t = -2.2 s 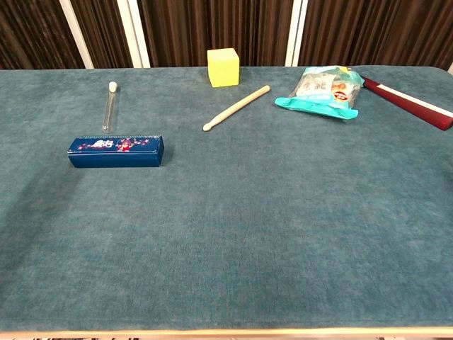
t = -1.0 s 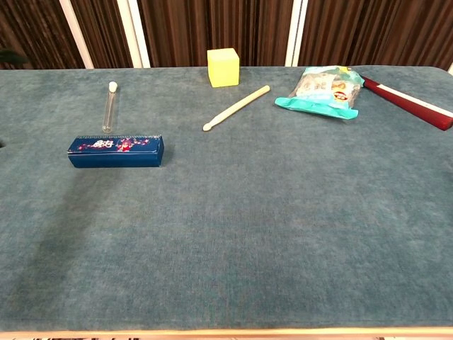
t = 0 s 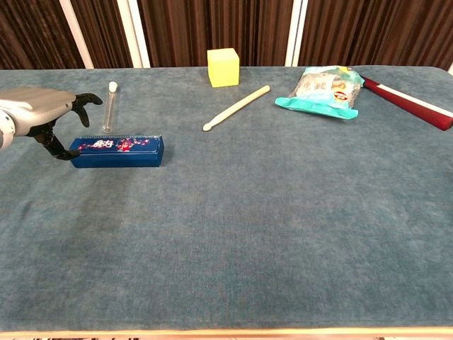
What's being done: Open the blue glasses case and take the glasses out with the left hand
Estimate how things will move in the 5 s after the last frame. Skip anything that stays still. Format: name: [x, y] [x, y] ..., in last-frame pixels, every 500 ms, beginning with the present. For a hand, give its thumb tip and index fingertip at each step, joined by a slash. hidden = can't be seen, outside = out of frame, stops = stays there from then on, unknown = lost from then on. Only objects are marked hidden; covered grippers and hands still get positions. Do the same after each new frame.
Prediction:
blue glasses case: [116, 152] [116, 152] [116, 151] [116, 150] [118, 145] [119, 142] [119, 142] [119, 142] [113, 155] [120, 175] [130, 188]
glass test tube with white stopper: [110, 107] [110, 107] [110, 107] [110, 107] [110, 107] [110, 107] [110, 107] [110, 107] [97, 109] [88, 110] [86, 110]
left robot hand: [78, 153]/[101, 102] [87, 155]/[108, 107] [89, 153]/[111, 109] [90, 142]/[112, 107] [91, 119]/[107, 87] [75, 126]/[93, 88] [55, 156]/[81, 112] [54, 183]/[81, 145] [58, 206]/[89, 168] [103, 212]/[138, 168] [141, 194]/[175, 147]

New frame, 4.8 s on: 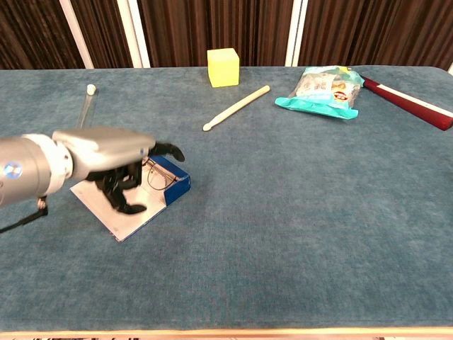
blue glasses case: [130, 188] [130, 188] [130, 188] [124, 193] [122, 193] [122, 193] [122, 193] [121, 193] [108, 180] [90, 163] [82, 158]
wire-rimmed glasses: [148, 168] [148, 168] [148, 168] [131, 171] [128, 172] [128, 172] [128, 172] [127, 171] [113, 159] [92, 141] [83, 136]
left robot hand: [144, 208]/[182, 159] [135, 172]/[163, 129] [121, 179]/[144, 144] [75, 177]/[96, 152] [94, 161]/[107, 145] [121, 158]/[132, 144] [130, 163]/[137, 151] [130, 163]/[136, 152] [116, 151]/[122, 140] [94, 132]/[100, 121] [86, 127]/[91, 116]

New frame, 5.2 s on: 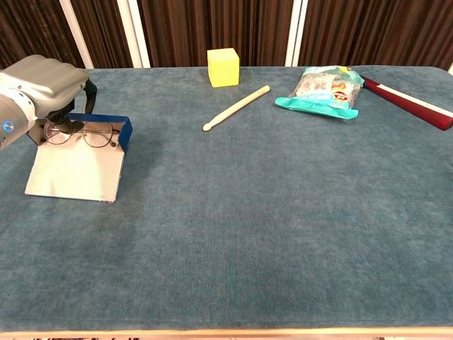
blue glasses case: [79, 157] [76, 158] [81, 163] [89, 168] stops
wire-rimmed glasses: [79, 134] [67, 161] [57, 197] [58, 198] [59, 198] [59, 198] [59, 198] [59, 199] [92, 194] [145, 190] [185, 195]
left robot hand: [82, 125]/[88, 114] [79, 127]/[86, 116] [83, 134]/[92, 113] [81, 147]/[93, 118] [65, 165]/[71, 150] [55, 190]/[59, 181] [55, 195]/[59, 186] [58, 196]/[61, 190] [92, 192]/[94, 186] [142, 189]/[148, 178] [175, 199]/[188, 169]

